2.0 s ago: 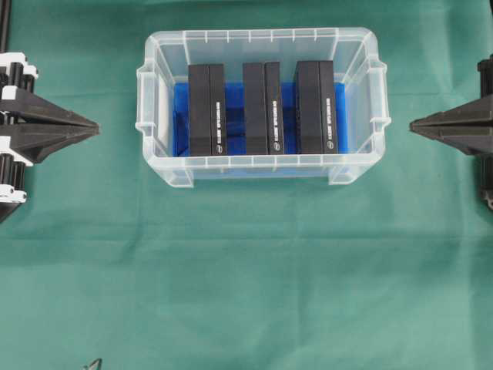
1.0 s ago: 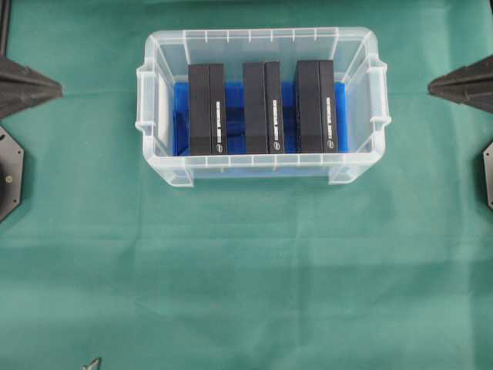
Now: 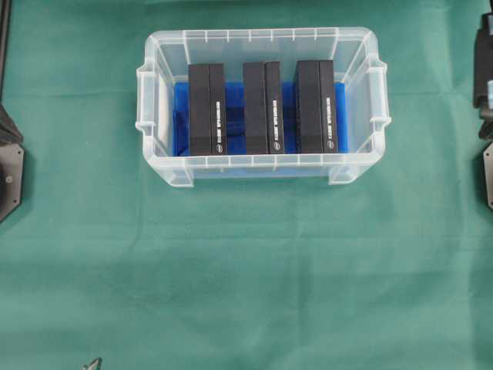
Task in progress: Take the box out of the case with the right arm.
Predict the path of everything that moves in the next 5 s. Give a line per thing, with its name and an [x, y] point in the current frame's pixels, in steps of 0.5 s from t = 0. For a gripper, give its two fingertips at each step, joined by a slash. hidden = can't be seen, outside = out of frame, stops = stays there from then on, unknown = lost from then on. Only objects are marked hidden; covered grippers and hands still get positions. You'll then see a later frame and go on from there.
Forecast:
robot's right gripper: [491, 139]/[491, 137] [491, 138]/[491, 137] [484, 136]/[486, 136] [469, 85]/[471, 84] [460, 71]/[462, 71] [435, 65]/outside [436, 62]/outside [426, 68]/[487, 68] [350, 62]/[410, 60] [265, 73]/[324, 68] [238, 74]/[296, 70]

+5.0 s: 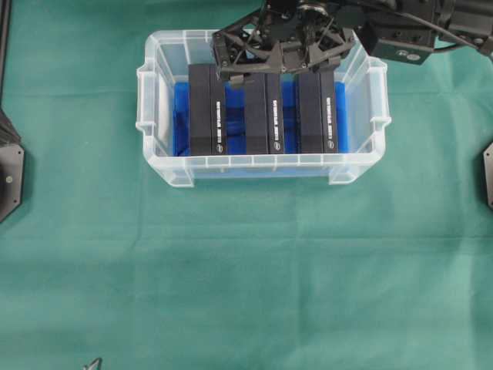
robot's right gripper: [238, 74]/[296, 70] [233, 74]/[291, 70] [233, 75]/[291, 71] [233, 75]/[291, 71] [233, 75]/[291, 70] [231, 80]/[288, 75] [235, 91]/[289, 85] [232, 106]/[284, 100] [233, 118]/[283, 114] [240, 118]/[277, 117] [244, 119]/[280, 117]

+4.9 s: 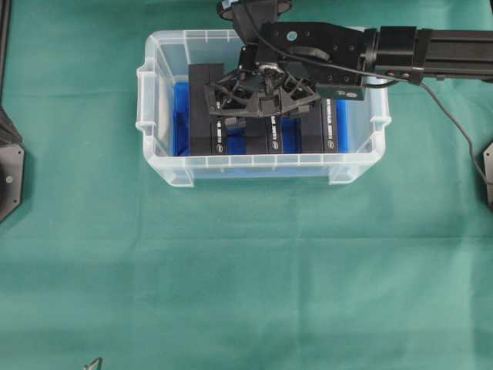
black box with white lettering: [263, 110] [270, 102] [268, 77] [270, 76] [270, 76] [270, 76] [270, 76] [268, 103] [265, 131] [271, 201] [279, 217]
robot's right gripper: [241, 119]/[278, 117] [247, 105]/[287, 103] [244, 66]/[289, 64] [245, 64]/[291, 63] [244, 67]/[291, 65] [244, 66]/[290, 64] [245, 66]/[291, 64] [243, 74]/[290, 72] [239, 125]/[287, 123] [248, 203]/[298, 202] [256, 218]/[308, 217]

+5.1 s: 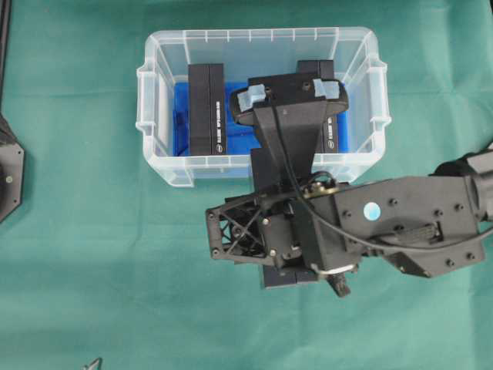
black box with white lettering: [280, 218] [273, 232] [273, 246] [272, 251] stops
robot's right gripper: [257, 218]/[308, 217] [248, 230]/[296, 228] [251, 243]/[294, 244] [250, 253]/[289, 253] [247, 252]/[297, 253] [245, 253]/[299, 253] [252, 233]/[312, 233] [252, 221]/[316, 219] [312, 212]/[376, 213] [416, 191]/[480, 195] [430, 184]/outside

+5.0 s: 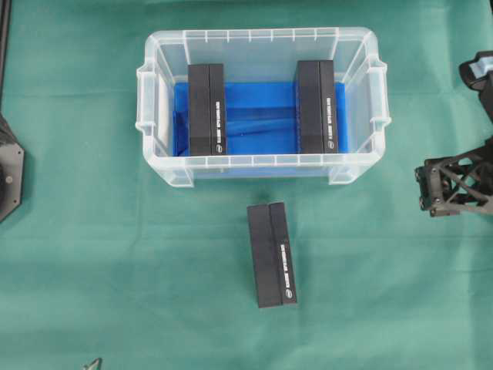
robot's right gripper: [430, 184]/[491, 184] [431, 124]/outside [419, 79]/[478, 82] [419, 80]/[478, 84] [382, 77]/[440, 80] [270, 75]/[328, 76] [182, 84]/[240, 84] [172, 91]/[229, 89] stops

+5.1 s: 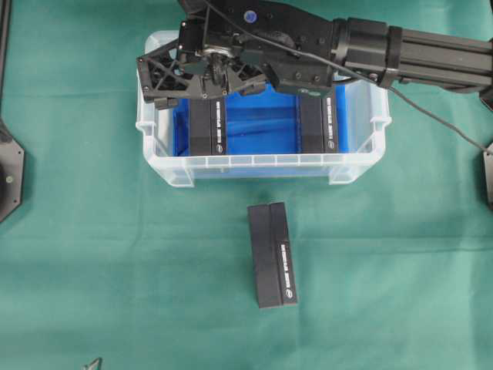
black box with white lettering: [207, 112] [207, 112] [207, 112] [207, 112] [207, 112] [208, 112] [209, 111] [211, 111] [210, 93] [210, 71] [209, 51]
robot's right gripper: [172, 93]/[232, 91] [172, 93]/[232, 91] [172, 95]/[231, 92] [177, 105]/[234, 101] [178, 106]/[232, 104] [180, 116]/[233, 115] [187, 117]/[229, 118] [189, 117]/[228, 118] [194, 107]/[233, 108] [183, 68]/[229, 70] [178, 36]/[227, 40]

